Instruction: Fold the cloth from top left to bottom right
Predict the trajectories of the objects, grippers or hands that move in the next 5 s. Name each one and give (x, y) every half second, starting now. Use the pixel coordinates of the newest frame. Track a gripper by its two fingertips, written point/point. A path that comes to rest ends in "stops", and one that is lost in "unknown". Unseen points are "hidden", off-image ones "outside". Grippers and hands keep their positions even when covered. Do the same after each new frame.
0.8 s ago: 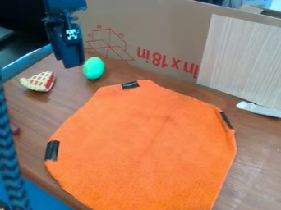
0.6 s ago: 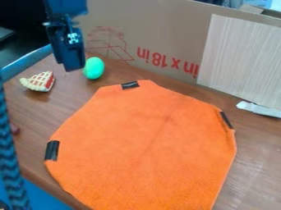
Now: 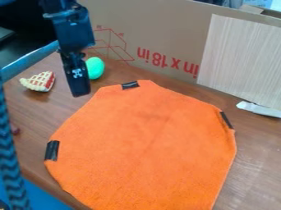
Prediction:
orange cloth: (143, 150) (143, 150) (143, 150) (143, 150) (143, 150) (143, 150) (143, 148) (141, 139) (139, 133) (139, 135) (140, 142)
black robot gripper: (82, 94)/(74, 82) (104, 83)/(96, 73) (118, 77)/(110, 69) (126, 80)/(120, 71) (127, 87)/(122, 76) (127, 92)/(123, 82) (128, 91)/(126, 85) (130, 81)/(129, 77) (129, 78)/(128, 75) (129, 85)/(130, 82) (132, 116)/(135, 112)

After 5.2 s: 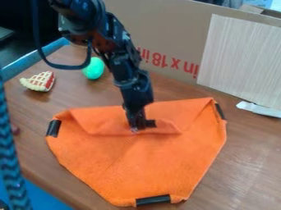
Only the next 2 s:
orange cloth: (140, 146) (142, 155) (146, 160) (149, 167) (149, 169)
black robot gripper: (134, 131)/(137, 127) (148, 158)/(151, 151) (160, 182)/(162, 171) (166, 202)/(167, 188) (163, 193)/(157, 175)

